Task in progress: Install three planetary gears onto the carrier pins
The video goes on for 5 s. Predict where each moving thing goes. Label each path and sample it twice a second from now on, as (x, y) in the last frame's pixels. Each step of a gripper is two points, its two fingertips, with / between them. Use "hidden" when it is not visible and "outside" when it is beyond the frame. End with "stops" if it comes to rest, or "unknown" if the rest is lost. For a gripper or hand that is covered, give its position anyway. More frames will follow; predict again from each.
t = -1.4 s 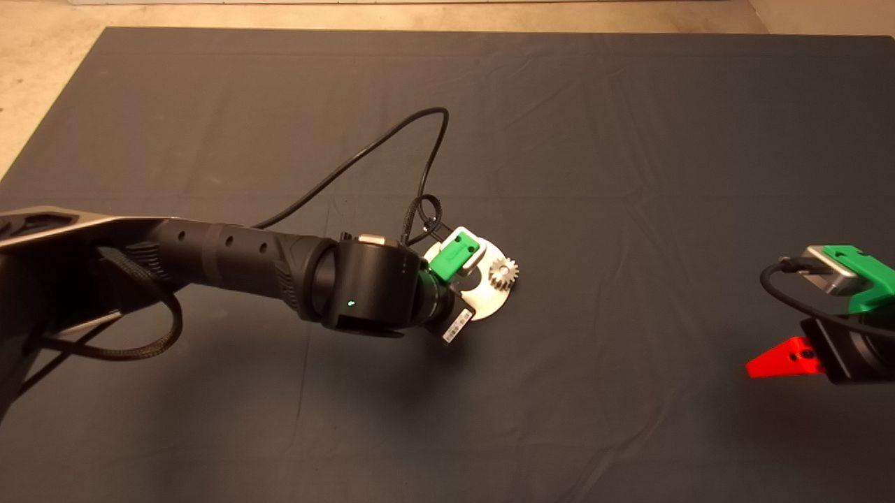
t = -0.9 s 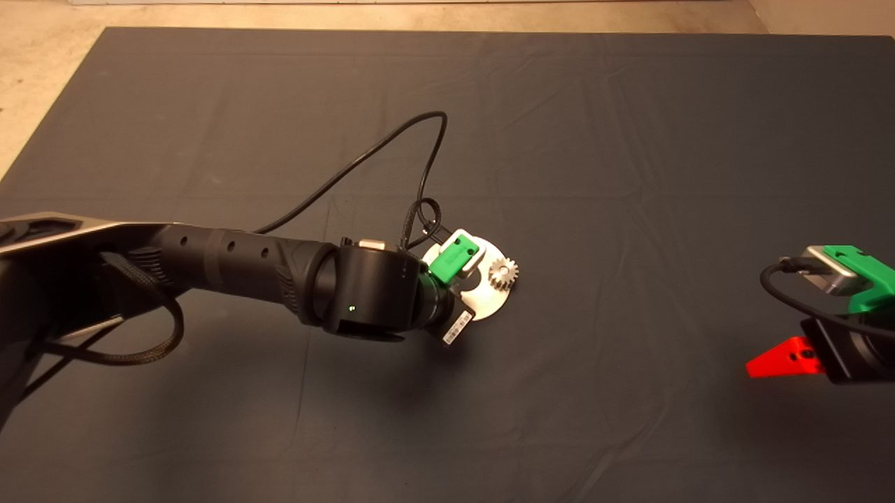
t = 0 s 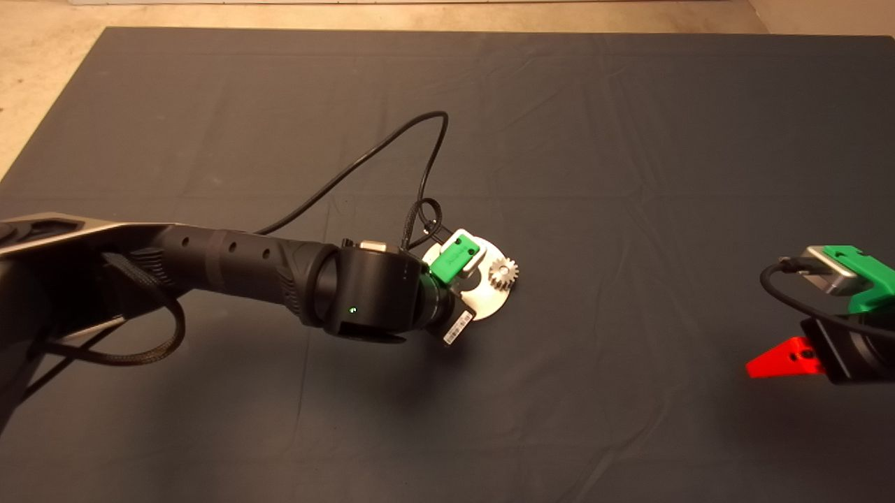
robot's left gripper: (438, 296)/(452, 307) (435, 294)/(454, 309) (437, 294)/(462, 315) (409, 273)/(438, 299) (353, 256)/(383, 282) (325, 245)/(356, 269) (326, 244)/(358, 267) (343, 247)/(375, 268) (342, 266)/(374, 285) (341, 264)/(372, 283) (348, 272)/(376, 290)

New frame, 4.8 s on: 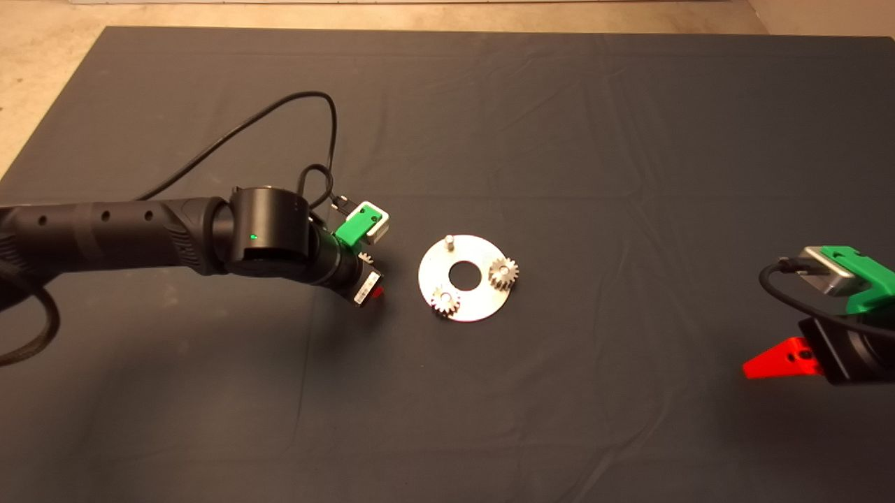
small silver gear: (361, 265) (361, 265) (361, 265) (361, 265) (361, 265) (361, 265) (361, 265) (360, 255) (395, 254) (431, 254) hidden
robot's left gripper: (345, 268)/(375, 288) (348, 271)/(377, 290) (345, 268)/(374, 287) (348, 267)/(373, 283) (351, 267)/(371, 280) (352, 268)/(370, 280) (352, 268)/(370, 279) (351, 257)/(368, 268) (373, 254)/(388, 266) (418, 254)/(432, 265) (419, 242)/(432, 253)

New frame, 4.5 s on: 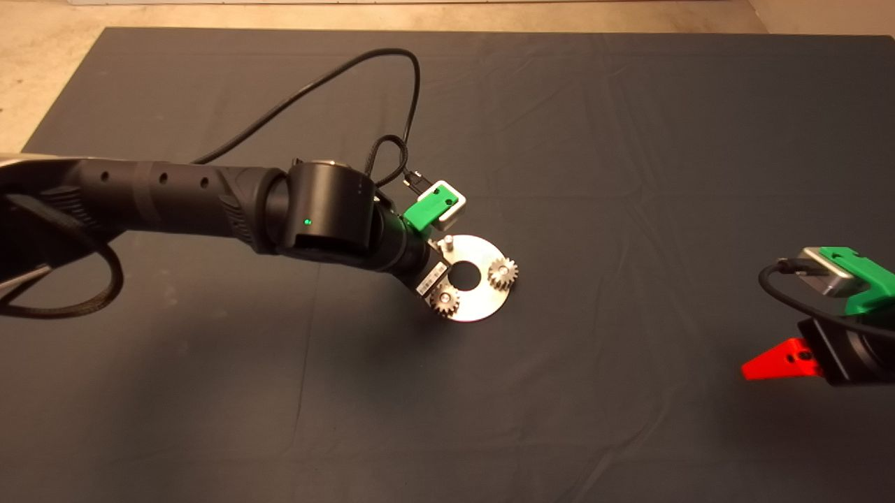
robot's left gripper: (418, 255)/(432, 267) (418, 242)/(431, 253) (423, 222)/(436, 233) (432, 235)/(445, 246) (440, 229)/(454, 239) (443, 234)/(457, 244) (440, 232)/(453, 242) (446, 234)/(459, 244) stops

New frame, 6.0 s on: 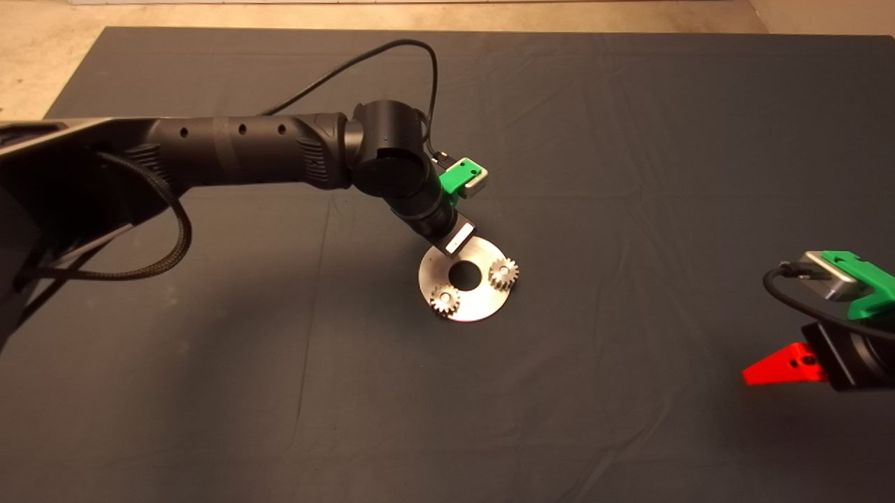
robot's left gripper: (441, 237)/(454, 246) (441, 237)/(454, 246) (443, 238)/(455, 247) (442, 238)/(455, 247) (441, 238)/(456, 249) (439, 236)/(460, 251) (429, 235)/(457, 255) (328, 259)/(363, 283) (216, 356)/(268, 372) (186, 419)/(247, 425) (178, 452)/(242, 457)
robot's right gripper: (753, 379)/(816, 379) (753, 379)/(816, 379) (753, 379)/(816, 379) (753, 379)/(816, 379) (753, 379)/(816, 379) (753, 379)/(816, 379) (753, 379)/(815, 379) (719, 359)/(776, 349) (679, 323)/(736, 302) (695, 335)/(758, 328) (764, 376)/(836, 380)

